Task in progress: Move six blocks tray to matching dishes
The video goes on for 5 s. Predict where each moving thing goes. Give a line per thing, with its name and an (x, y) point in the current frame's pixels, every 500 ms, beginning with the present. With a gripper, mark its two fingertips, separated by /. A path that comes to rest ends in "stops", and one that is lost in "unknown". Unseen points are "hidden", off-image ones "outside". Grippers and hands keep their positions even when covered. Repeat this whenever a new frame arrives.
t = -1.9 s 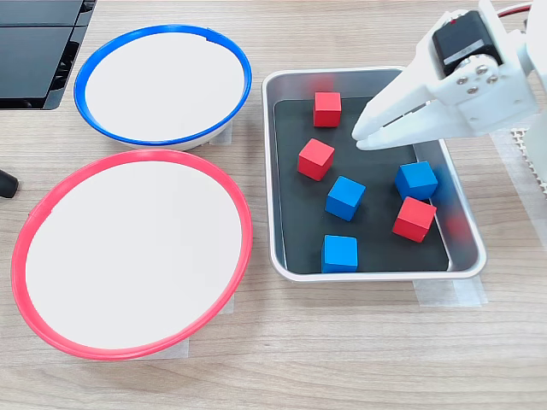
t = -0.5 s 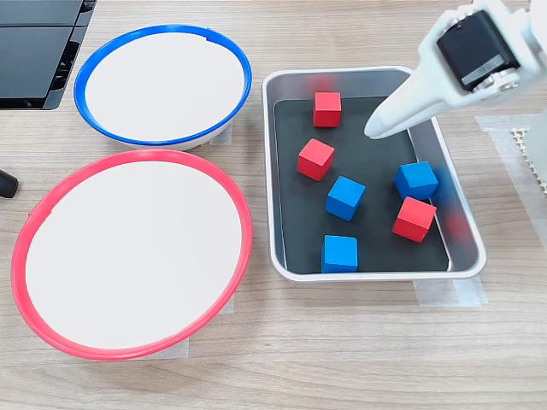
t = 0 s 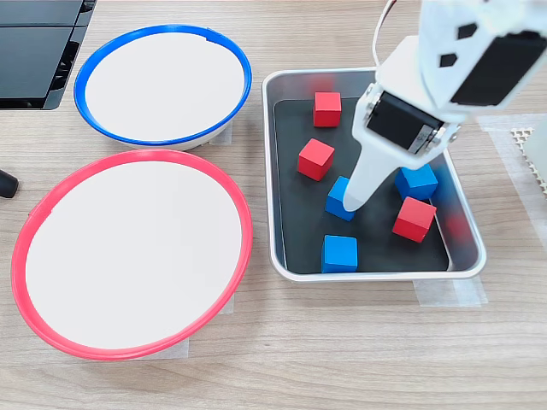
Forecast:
blue cube: (345, 198) (308, 124) (243, 92) (175, 110) (168, 109) (160, 108) hidden (158, 108) stops
red cube: (315, 159) (315, 159) (315, 159) (316, 159) (318, 158) (320, 158) (225, 209) (155, 248) (140, 258) stops
white robot gripper: (349, 208)/(360, 185) (298, 132)/(318, 114) (228, 89)/(259, 75) (190, 104)/(225, 90) (245, 133)/(272, 116) (300, 161)/(319, 141) (207, 213)/(240, 192) (236, 147)/(259, 140) (295, 92)/(311, 93) (302, 101)/(327, 98) (309, 110)/(343, 102)

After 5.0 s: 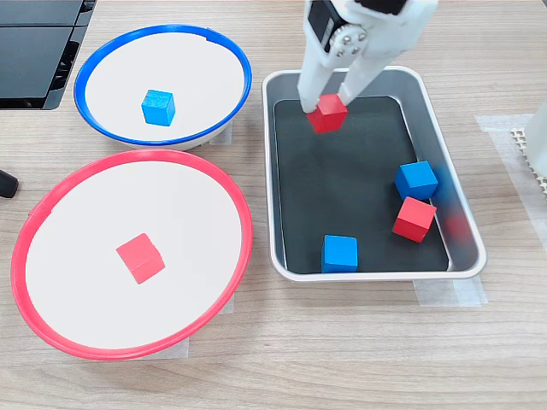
red cube: (140, 258) (136, 254) (125, 241) stops
red cube: (327, 114) (166, 250) (152, 277) stops
blue cube: (339, 255) (339, 255) (339, 255) (339, 255) (339, 255) (342, 247) (291, 146) (181, 120) (175, 122) stops
white robot gripper: (309, 110)/(343, 102) (150, 238)/(193, 226) (226, 234)/(242, 230) (336, 226)/(350, 231) (323, 232)/(363, 239) (313, 235)/(364, 240) (275, 141)/(312, 145) (155, 100)/(213, 93) (310, 133)/(323, 125) (437, 188)/(396, 170) (443, 217)/(395, 196)

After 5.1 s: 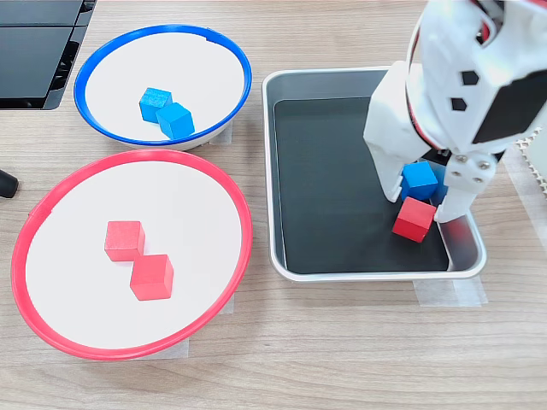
red cube: (415, 220) (390, 215) (197, 231) (155, 224) stops
blue cube: (416, 181) (416, 181) (416, 181) (416, 181) (416, 181) (416, 181) (415, 179) (348, 141) (187, 53) (158, 99) (147, 118)
white robot gripper: (439, 220)/(392, 200) (408, 228)/(372, 205) (206, 250)/(191, 218) (279, 147)/(269, 132) (418, 135)/(411, 126) (434, 178)/(422, 153) (420, 193)/(404, 160) (348, 155)/(344, 130) (171, 59)/(194, 46) outside (306, 95)/(309, 108)

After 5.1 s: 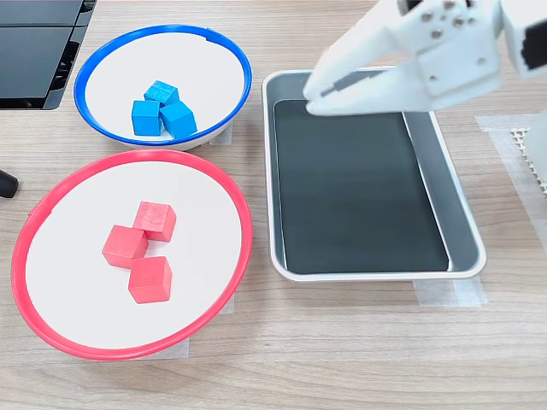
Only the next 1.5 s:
white robot gripper: (306, 95)/(309, 108) (351, 133)/(355, 144) (356, 140)/(359, 150) (354, 140)/(359, 150)

